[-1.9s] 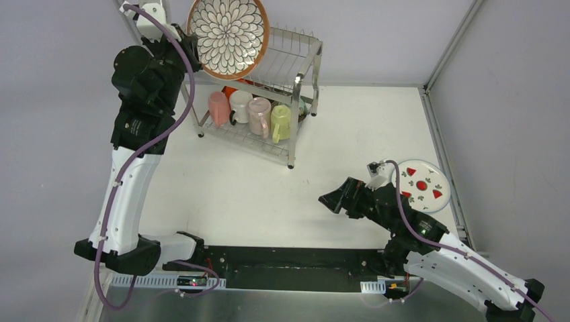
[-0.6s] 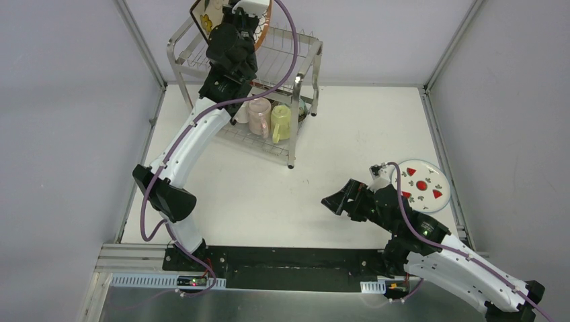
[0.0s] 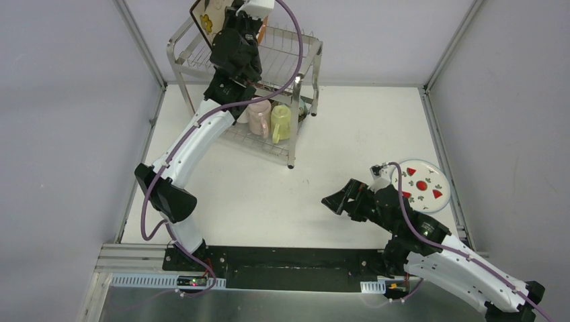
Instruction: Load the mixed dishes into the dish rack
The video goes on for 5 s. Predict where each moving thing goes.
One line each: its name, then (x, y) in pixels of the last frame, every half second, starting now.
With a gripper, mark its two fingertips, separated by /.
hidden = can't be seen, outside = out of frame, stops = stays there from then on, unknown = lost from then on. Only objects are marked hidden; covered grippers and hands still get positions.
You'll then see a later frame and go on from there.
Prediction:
petal-patterned plate with orange rim: (252, 18) (258, 29) (257, 33) stops
robot's left gripper: (229, 2)/(229, 2) (241, 17)/(241, 17) (237, 16)/(243, 17) (217, 19)/(243, 23) (174, 65)/(215, 69) (218, 137)/(245, 150) (226, 164)/(249, 179) (217, 162)/(241, 176) (212, 161)/(238, 175) (211, 161)/(237, 175) (206, 161)/(233, 174)
robot's right gripper: (323, 200)/(341, 205) (326, 201)/(343, 206) (327, 201)/(344, 206) (329, 201)/(347, 207) (345, 192)/(364, 202) (363, 176)/(390, 187) (380, 178)/(403, 185) (386, 180)/(397, 182) (388, 180)/(395, 181) (392, 178)/(395, 178) (388, 178)/(389, 178)

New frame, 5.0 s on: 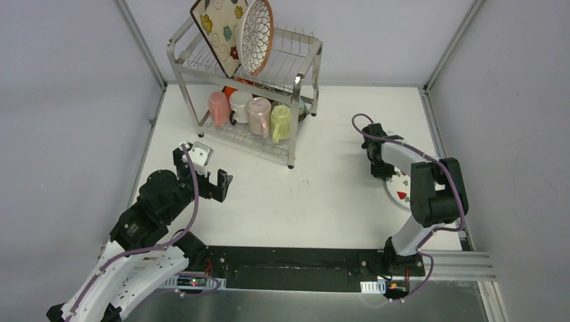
white watermelon-patterned plate: (414, 184) (394, 185) (360, 196) (345, 199) (330, 203) (315, 207) (314, 207) (310, 206) (305, 197) (301, 201) (294, 203)
robot's left gripper: (206, 160)/(233, 174) (203, 160)/(230, 173) (202, 160)/(230, 172) (198, 160)/(227, 171) (198, 160)/(226, 171) (199, 160)/(227, 171) (200, 160)/(229, 172) (202, 160)/(230, 172) (214, 166)/(240, 174) (240, 185)/(261, 189) (251, 195)/(269, 194)
robot's right gripper: (386, 178)/(388, 178) (364, 183)/(365, 182) (331, 197)/(331, 197) (289, 215)/(291, 214) (296, 203)/(309, 200) (334, 190)/(345, 192) (337, 197)/(347, 200) (332, 198)/(336, 200) (330, 200)/(330, 200) (327, 202)/(327, 202) (320, 205)/(320, 205)

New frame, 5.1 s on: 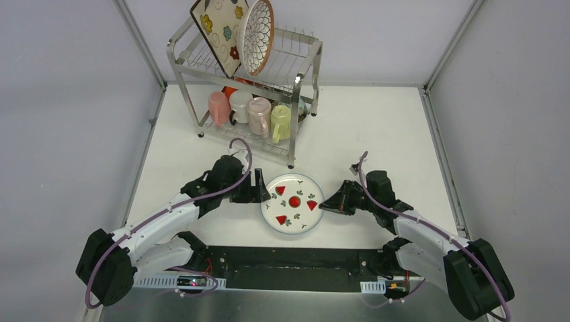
white watermelon-patterned plate: (292, 204) (292, 203) (294, 203) (290, 204) (286, 205) (285, 204) (284, 204) (283, 199) (283, 192) (284, 189) (283, 187)
robot's left gripper: (254, 195)/(271, 195) (266, 194)/(273, 193) (270, 192)/(272, 192) (269, 188)/(270, 188) (267, 191)/(268, 191) (265, 190)/(266, 190) (265, 189)/(266, 190) (259, 188)/(261, 188) (260, 189)/(271, 189) (264, 187)/(268, 187) (264, 187)/(265, 186)
robot's right gripper: (320, 205)/(320, 205) (320, 205)/(320, 205) (321, 207)/(321, 207) (317, 203)/(322, 206) (316, 202)/(323, 207) (309, 191)/(319, 192) (296, 188)/(300, 188) (298, 188)/(298, 188) (300, 178)/(300, 178) (302, 176)/(303, 176) (304, 174)/(305, 175)

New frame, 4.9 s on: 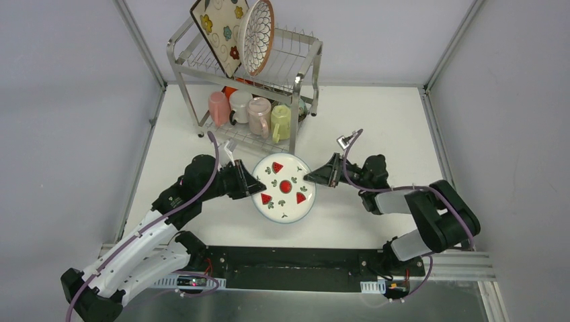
white watermelon-patterned plate: (284, 188) (277, 180) (273, 143) (266, 93) (270, 53) (275, 26) (275, 19) (279, 21) (280, 31) (281, 33) (283, 39)
robot's left gripper: (265, 186)/(266, 186) (258, 178)/(259, 178) (251, 140)/(252, 140) (243, 95)/(245, 96) (247, 46)/(249, 47) (254, 25)/(256, 26) (255, 20)/(257, 20) (261, 24)/(263, 25) (265, 36)/(266, 36) (266, 38)/(268, 39) (264, 40)/(266, 41)
robot's right gripper: (304, 175)/(304, 175) (315, 177)/(320, 175) (320, 185)/(329, 185) (321, 189)/(330, 190) (324, 196)/(333, 196) (325, 200)/(335, 200) (325, 202)/(335, 203) (327, 204)/(337, 205) (327, 206)/(338, 207) (327, 208)/(340, 209) (328, 209)/(341, 210)

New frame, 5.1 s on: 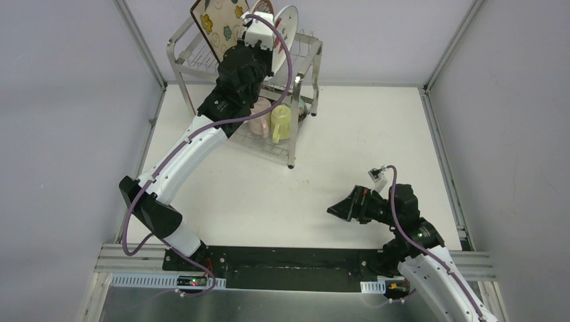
white watermelon-patterned plate: (283, 41) (287, 43) (284, 43) (281, 43) (276, 42) (271, 42) stops
robot's left gripper: (263, 43)/(268, 44) (262, 46)/(271, 48) (255, 40)/(271, 43) (249, 39)/(265, 41) (245, 35)/(265, 38) (245, 21)/(263, 22) (252, 26)/(273, 29) (229, 60)/(261, 68) (237, 143)/(260, 153) (239, 165)/(258, 180) (237, 164)/(256, 179)
robot's right gripper: (328, 209)/(341, 210) (328, 209)/(341, 211) (328, 209)/(341, 211) (327, 209)/(341, 211) (327, 209)/(341, 211) (327, 209)/(341, 211) (328, 207)/(342, 209) (341, 192)/(359, 193) (353, 183)/(373, 185) (354, 185)/(373, 190) (358, 183)/(377, 187)

